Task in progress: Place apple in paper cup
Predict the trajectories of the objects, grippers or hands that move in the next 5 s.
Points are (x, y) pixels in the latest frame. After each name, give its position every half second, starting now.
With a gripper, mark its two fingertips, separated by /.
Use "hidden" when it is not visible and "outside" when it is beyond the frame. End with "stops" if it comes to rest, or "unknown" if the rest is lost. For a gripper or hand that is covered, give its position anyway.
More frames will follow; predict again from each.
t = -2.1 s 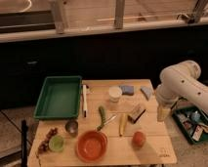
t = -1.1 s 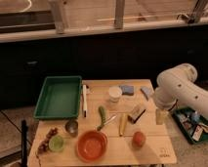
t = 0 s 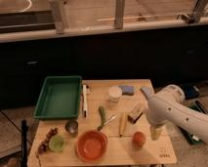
robot's right gripper: (154, 140)/(144, 115) (155, 145)/(143, 121) (155, 149)/(141, 125) (155, 149)/(140, 127) (156, 150)/(139, 128) (155, 149)/(137, 129) (152, 148)/(135, 130) (150, 146)/(134, 131) (150, 145)/(134, 131) (149, 143)/(136, 132) (148, 141)/(136, 131)

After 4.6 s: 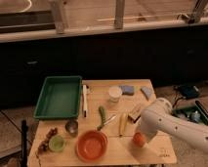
robot's right gripper: (148, 142)/(136, 132) (148, 140)/(137, 131) (142, 125)/(141, 123) (139, 118)/(137, 116) (136, 113)/(134, 111) (136, 115)/(125, 108) (147, 127)/(126, 112) (149, 133)/(128, 118) (150, 139)/(129, 123) (151, 145)/(130, 129) (151, 146)/(130, 130)

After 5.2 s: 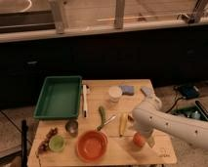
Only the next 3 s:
robot's right gripper: (151, 147)/(131, 131) (152, 153)/(130, 136) (152, 153)/(130, 136) (152, 153)/(130, 136) (151, 153)/(130, 136) (149, 151)/(131, 137) (147, 148)/(135, 139)

